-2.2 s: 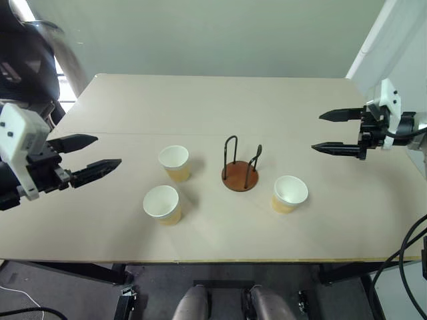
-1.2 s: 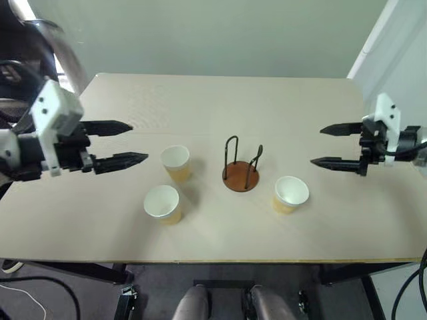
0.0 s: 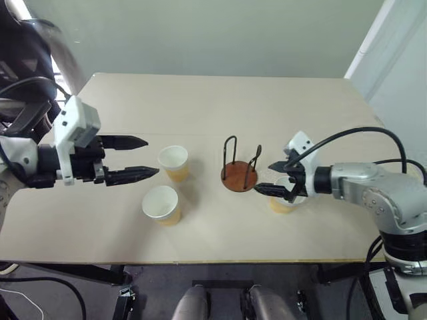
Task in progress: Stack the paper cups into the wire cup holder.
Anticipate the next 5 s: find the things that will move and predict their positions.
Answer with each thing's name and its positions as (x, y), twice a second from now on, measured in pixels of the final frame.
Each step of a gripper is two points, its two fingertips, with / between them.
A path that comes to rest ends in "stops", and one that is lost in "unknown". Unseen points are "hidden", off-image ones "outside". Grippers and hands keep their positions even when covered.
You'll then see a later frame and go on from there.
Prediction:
wire cup holder with wooden base: (241, 167) (241, 167) (240, 169) (235, 190) (227, 216) (224, 214) (222, 209) stops
yellow and white paper cup: (289, 194) (289, 194) (289, 194) (289, 194) hidden (289, 194) (289, 194) (289, 194) (289, 194) (289, 194) (290, 180)
left gripper: (148, 143)/(159, 170) (147, 143)/(159, 170) (145, 145)/(157, 172) (144, 147)/(156, 174) (145, 146)/(157, 174) (146, 146)/(157, 174) (149, 143)/(159, 172) (164, 150)/(168, 181) (176, 169)/(174, 204) (174, 172)/(173, 207) (160, 171)/(162, 205)
right gripper: (268, 167)/(254, 187) (252, 165)/(236, 183) (245, 167)/(235, 178) (240, 188)/(238, 192) (236, 213)/(236, 219) (232, 211)/(234, 223) (237, 193)/(244, 230) (269, 180)/(282, 219) (287, 186)/(301, 221) (288, 200)/(293, 216) (295, 186)/(293, 196)

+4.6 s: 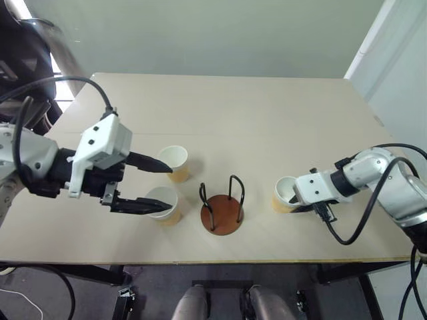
yellow and white paper cup: (290, 194) (290, 176) (255, 160) (234, 160) (228, 171) (221, 183) (221, 197) (222, 202) (222, 203) (225, 203) (226, 203)
left gripper: (173, 171)/(173, 207) (157, 171)/(159, 204) (143, 163)/(149, 198) (136, 164)/(144, 201) (135, 168)/(144, 206) (134, 172)/(144, 210) (139, 187)/(143, 226) (151, 198)/(149, 234) (161, 201)/(151, 233) (174, 207)/(165, 228) (170, 207)/(172, 218)
right gripper: (289, 202)/(290, 212) (296, 182)/(294, 192) (268, 164)/(264, 179) (249, 163)/(244, 178) (239, 174)/(237, 187) (229, 185)/(232, 196) (227, 165)/(244, 191) (272, 155)/(292, 195) (314, 159)/(320, 199) (315, 157)/(318, 200) (333, 147)/(333, 191)

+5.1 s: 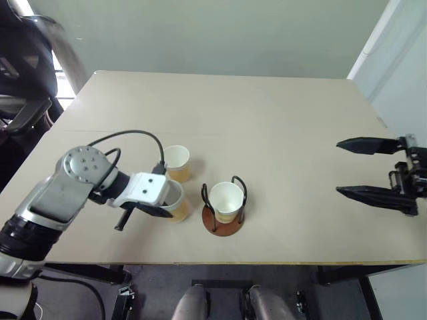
wire cup holder with wooden base: (223, 209) (226, 209) (230, 210) (233, 208) (237, 207) stops
yellow and white paper cup: (226, 203) (229, 203) (232, 203) (236, 202) (240, 201) stops
yellow and white paper cup: (169, 201) (197, 182) (225, 164) (235, 172) (236, 175) (240, 191) (239, 196) stops
yellow and white paper cup: (176, 163) (179, 164) (181, 164) (184, 163) (185, 163) (185, 163) (185, 163) (186, 163) (186, 163) (212, 138) (241, 136)
left gripper: (169, 207)/(173, 216) (194, 186)/(199, 200) (219, 165)/(224, 183) (230, 173)/(231, 191) (231, 176)/(232, 193) (241, 183)/(227, 202) (226, 148)/(209, 177) (202, 148)/(190, 176) (190, 161)/(186, 177) (208, 140)/(211, 152) (231, 137)/(236, 152)
right gripper: (336, 145)/(336, 189) (345, 143)/(341, 189) (354, 142)/(347, 189) (355, 143)/(345, 190) (356, 146)/(345, 192) (356, 146)/(345, 192) (355, 155)/(345, 199) (366, 158)/(357, 201) (370, 161)/(362, 205) (368, 160)/(361, 205) (369, 157)/(362, 204)

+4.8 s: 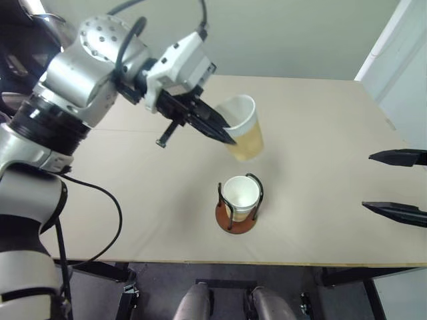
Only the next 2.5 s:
yellow and white paper cup: (240, 201) (241, 201) (242, 202) (240, 204) (236, 205) (233, 205)
yellow and white paper cup: (241, 197) (242, 197) (243, 198) (240, 199) (236, 200) (233, 201)
yellow and white paper cup: (241, 127) (240, 150) (240, 172) (238, 184) (235, 192) (233, 197)
left gripper: (231, 127)/(236, 144) (232, 150)/(235, 165) (234, 173)/(234, 186) (224, 167)/(225, 182) (198, 128)/(205, 154) (146, 128)/(161, 151)
right gripper: (368, 157)/(362, 203) (370, 157)/(362, 204) (372, 157)/(362, 204) (370, 156)/(360, 201) (367, 151)/(356, 189) (368, 145)/(356, 177)

